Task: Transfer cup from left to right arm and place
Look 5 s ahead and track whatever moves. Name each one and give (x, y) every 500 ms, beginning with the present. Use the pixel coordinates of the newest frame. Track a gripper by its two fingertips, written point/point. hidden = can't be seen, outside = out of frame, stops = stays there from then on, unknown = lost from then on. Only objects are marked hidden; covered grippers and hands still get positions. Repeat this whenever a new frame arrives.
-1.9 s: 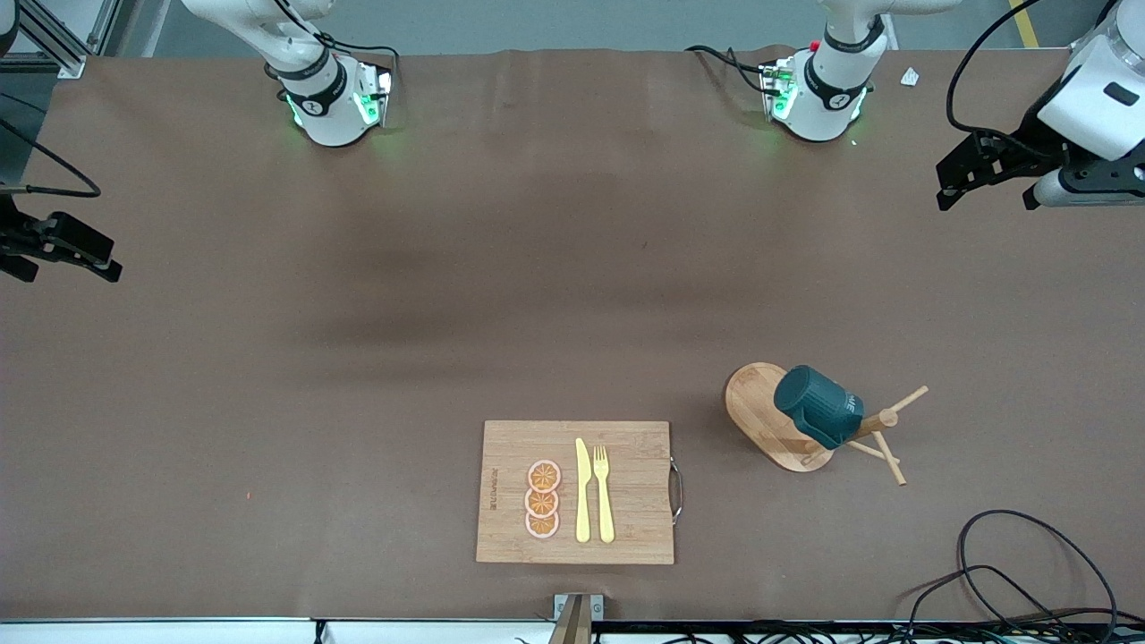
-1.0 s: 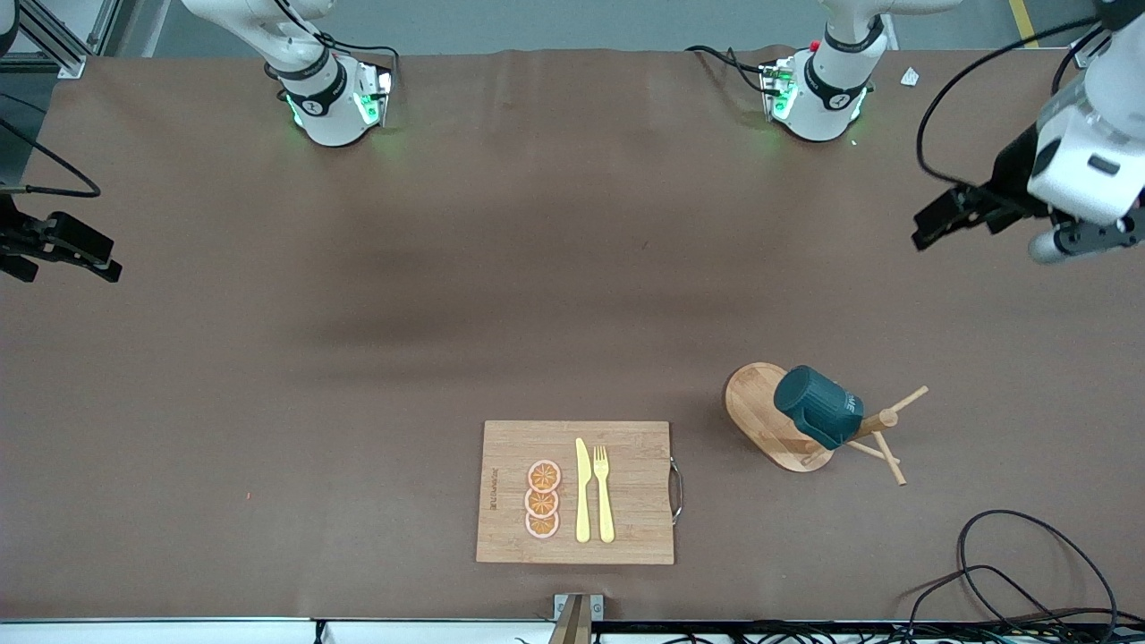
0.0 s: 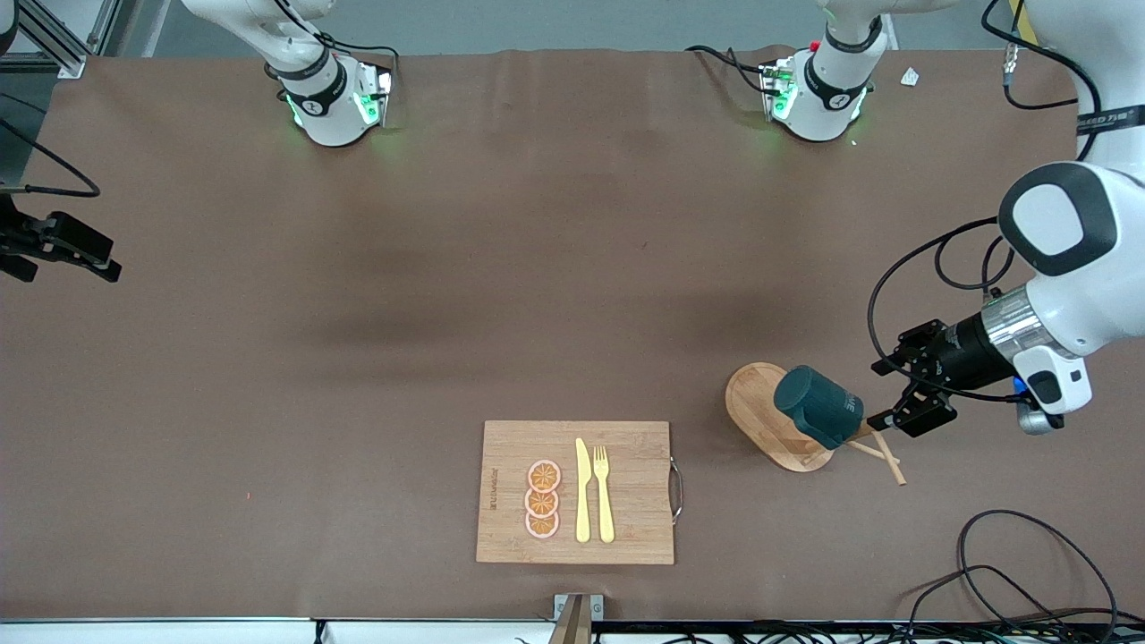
dark teal cup: (818, 406) (818, 406) (818, 406) (817, 406) (770, 394) (722, 381) (640, 369) (557, 357) (518, 335) (497, 317) (490, 296)
robot's left gripper: (873, 425)/(876, 374) (845, 426)/(848, 376) (830, 427)/(833, 377) (818, 430)/(821, 383) (803, 427)/(806, 384) (720, 403)/(730, 361) (589, 376)/(617, 342) (521, 355)/(563, 341) (495, 329)/(538, 326) (479, 314)/(520, 316) (474, 298)/(514, 300)

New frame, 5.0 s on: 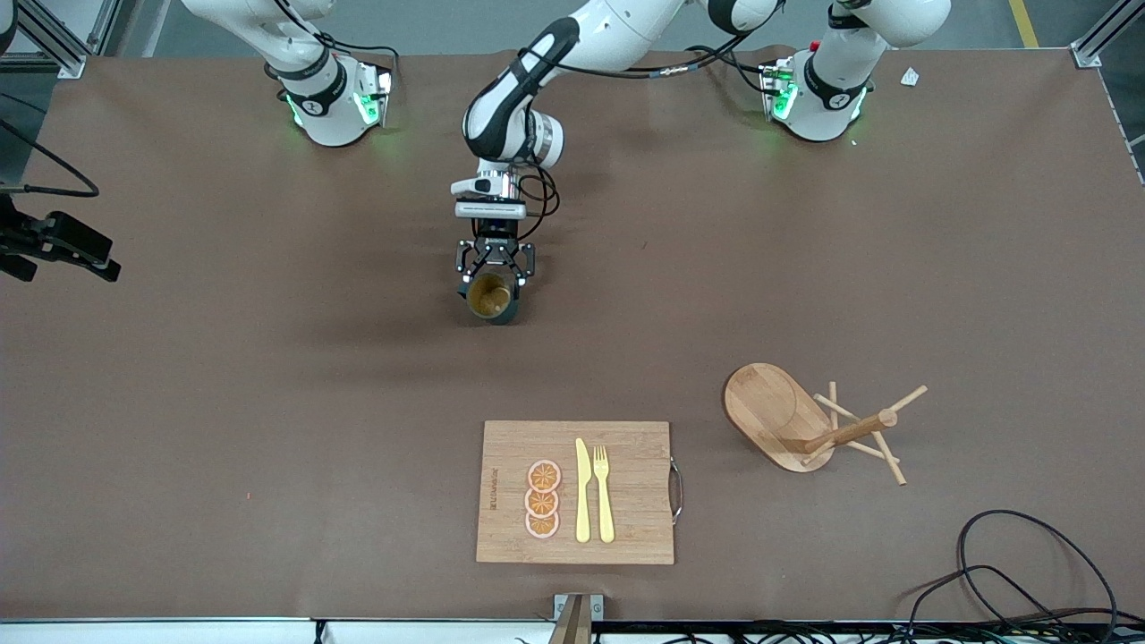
dark teal cup: (490, 295) (489, 292) (488, 292) (488, 292) (488, 292) (488, 292) hidden hidden hidden (252, 388) (249, 403)
robot's left gripper: (474, 296)/(514, 298) (474, 258)/(518, 257) (487, 224)/(529, 211) (500, 212)/(539, 185) (587, 294)/(627, 255) (686, 352)/(738, 317) (802, 373)/(866, 346) (921, 326)/(995, 314) (989, 270)/(1071, 268) (969, 230)/(1050, 231) (959, 220)/(1040, 222)
robot's right gripper: (36, 274)/(114, 274) (46, 276)/(124, 275) (139, 313)/(202, 306) (182, 343)/(242, 338) (273, 340)/(328, 345) (414, 305)/(460, 327) (490, 294)/(529, 320) (498, 304)/(513, 314) (467, 320)/(469, 321) (278, 396)/(281, 397) (258, 413)/(262, 414)

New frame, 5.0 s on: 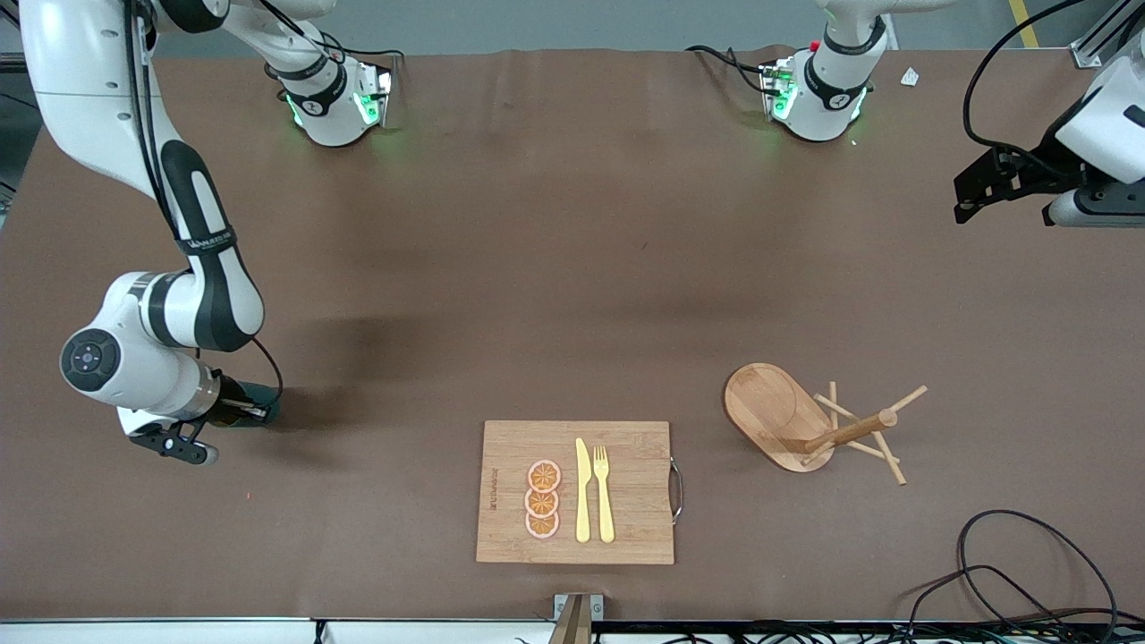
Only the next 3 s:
robot's right gripper: (257, 413)/(260, 414) (233, 424)/(264, 432) (148, 371)/(208, 374) (66, 267)/(146, 264) (23, 278)/(107, 270) (57, 275)/(132, 272) (29, 272)/(108, 271)

